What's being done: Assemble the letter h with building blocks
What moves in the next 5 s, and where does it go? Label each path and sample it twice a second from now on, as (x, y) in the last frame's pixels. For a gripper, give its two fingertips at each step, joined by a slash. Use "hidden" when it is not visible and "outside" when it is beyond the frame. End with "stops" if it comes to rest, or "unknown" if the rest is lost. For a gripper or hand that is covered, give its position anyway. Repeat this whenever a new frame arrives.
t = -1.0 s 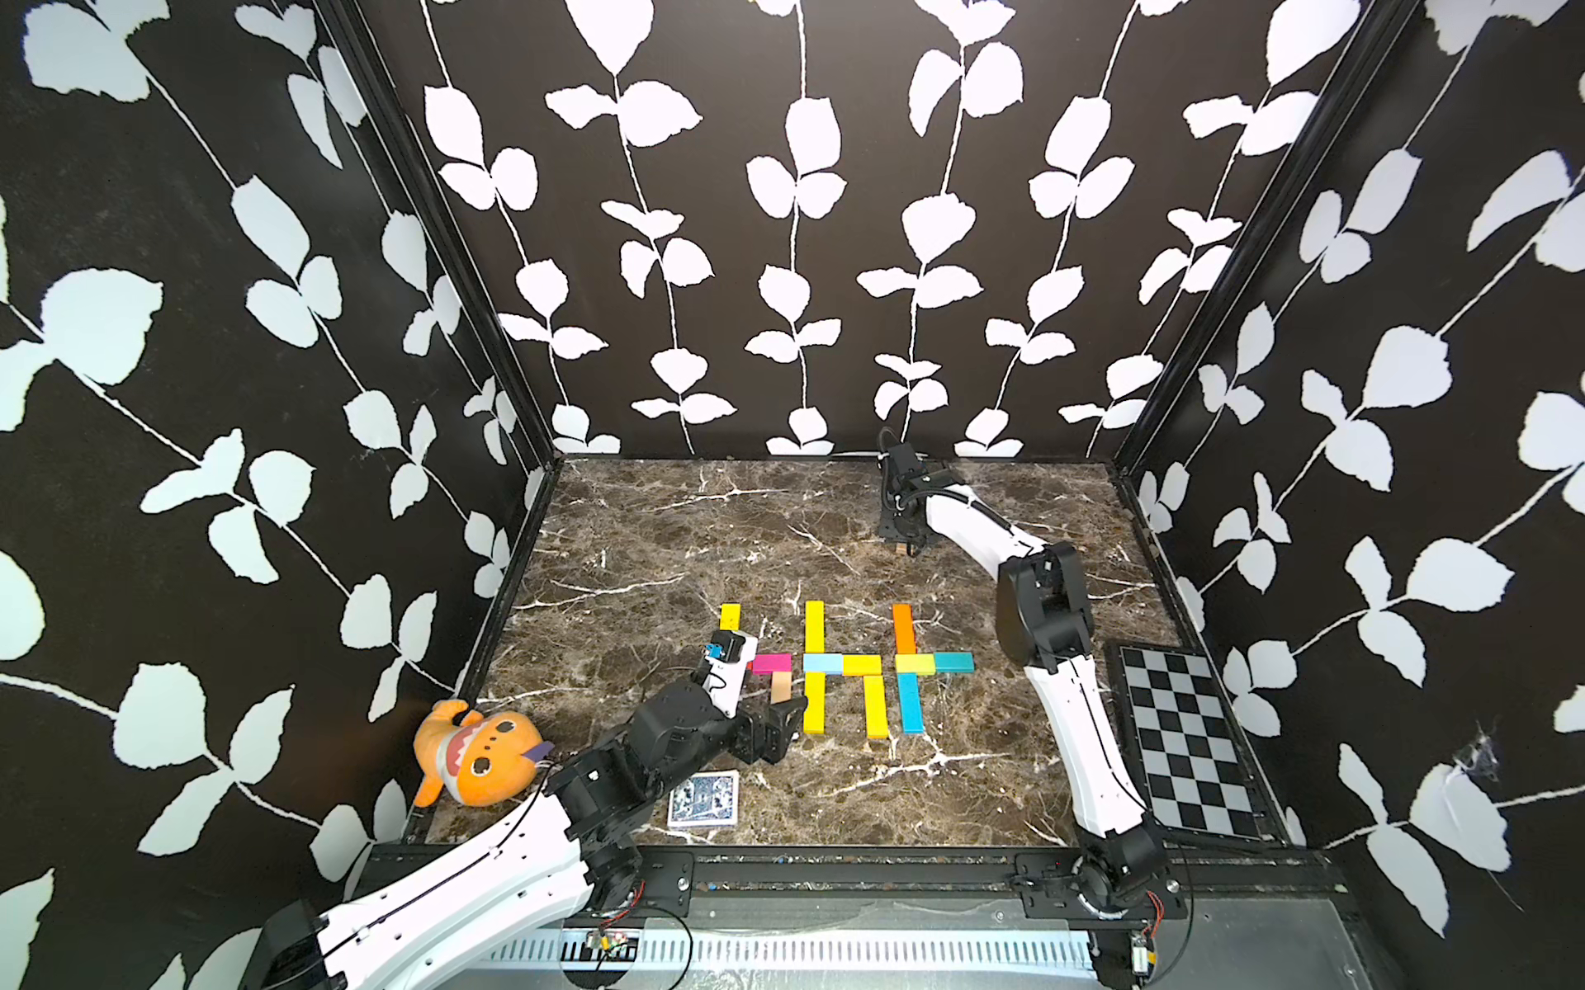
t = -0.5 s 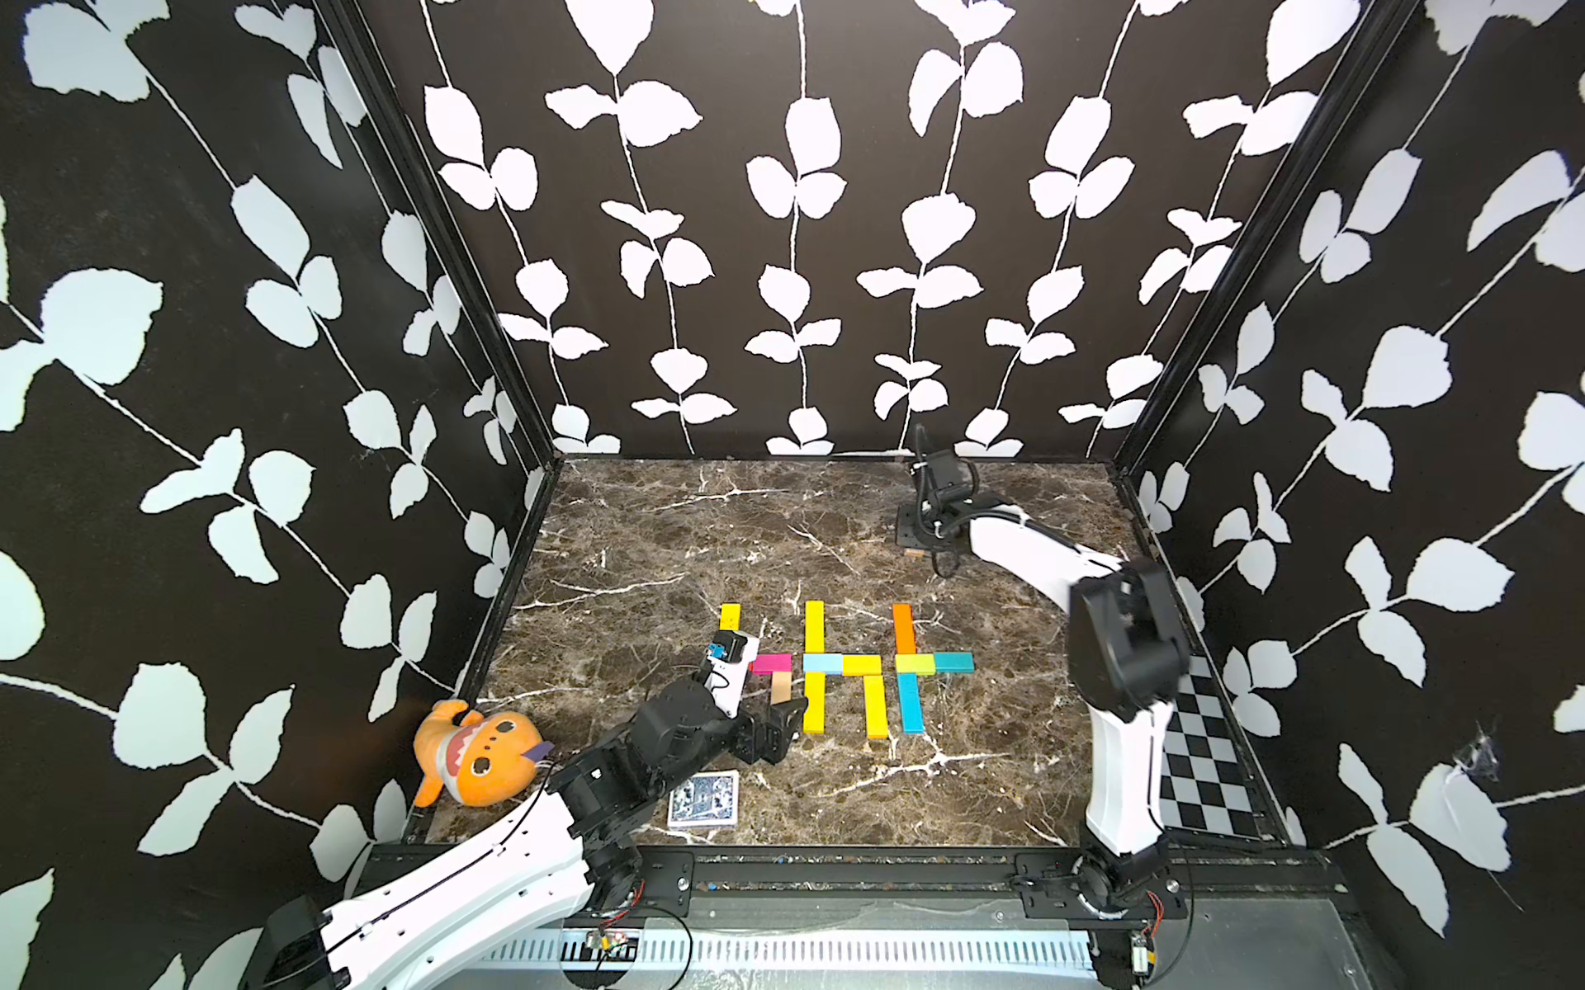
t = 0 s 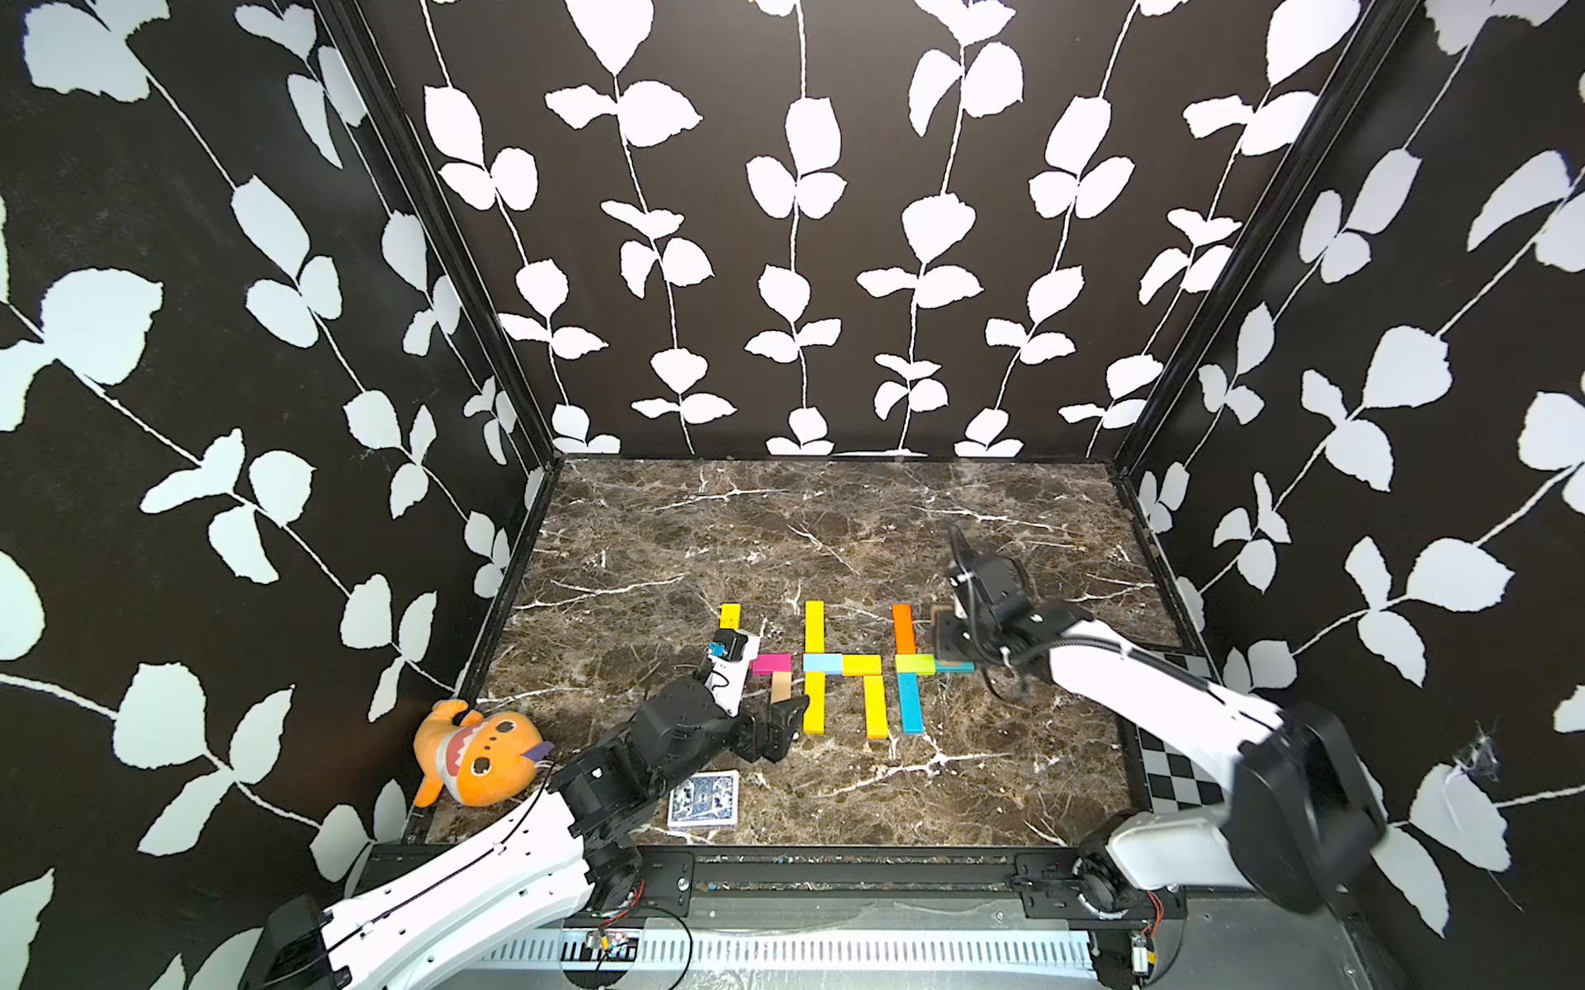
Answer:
left gripper: (805, 698)/(785, 745) (810, 695)/(788, 745) (817, 691)/(793, 741) (824, 688)/(798, 737) stops
right gripper: (939, 639)/(963, 643) (966, 700)/(996, 700) (960, 707)/(991, 707) (956, 712)/(988, 712) (954, 705)/(986, 705) (954, 703)/(987, 703) (952, 703)/(990, 703) (952, 685)/(991, 685) (936, 660)/(966, 653) (907, 643)/(926, 625) (884, 630)/(894, 602)

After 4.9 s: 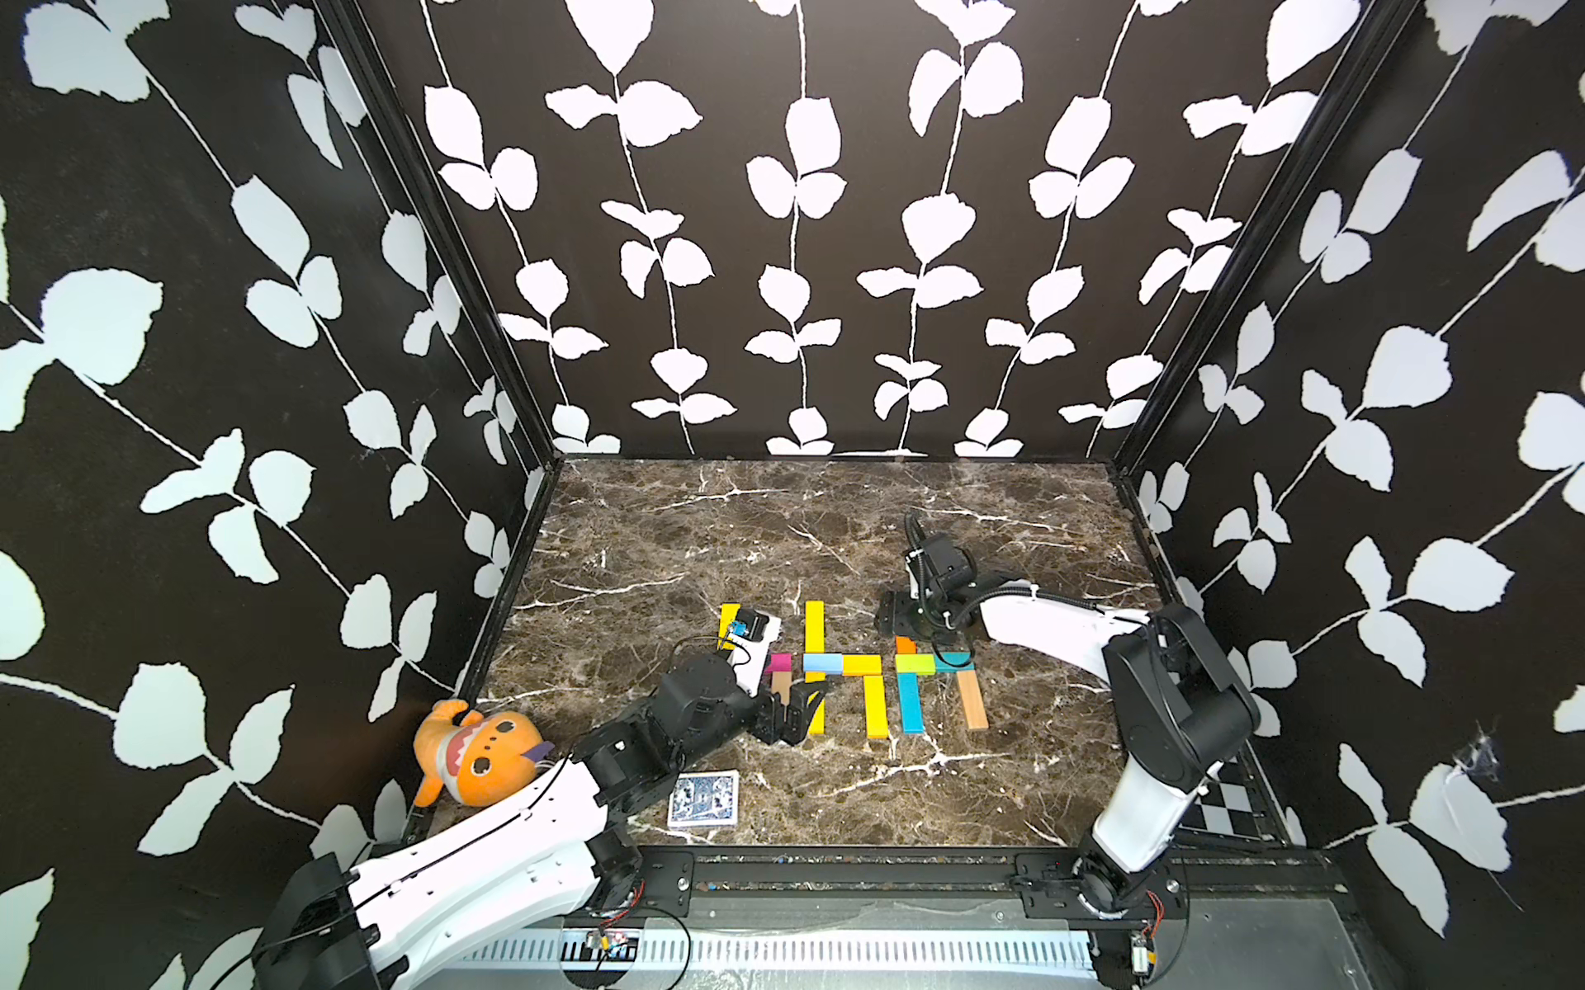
left gripper: (830, 686)/(800, 735) (830, 686)/(800, 735) (830, 686)/(800, 735) (830, 686)/(800, 735) (832, 686)/(802, 735) (800, 616)/(818, 624) (690, 547)/(731, 553) (627, 562)/(685, 569) (594, 599)/(671, 600) stops
right gripper: (884, 629)/(894, 601) (882, 636)/(892, 606) (880, 636)/(889, 606) (873, 622)/(881, 593) (880, 613)/(887, 585) (903, 599)/(911, 564) (923, 604)/(930, 567) (940, 611)/(948, 572) (966, 611)/(981, 576) (1014, 611)/(1031, 580) (1028, 616)/(1060, 601)

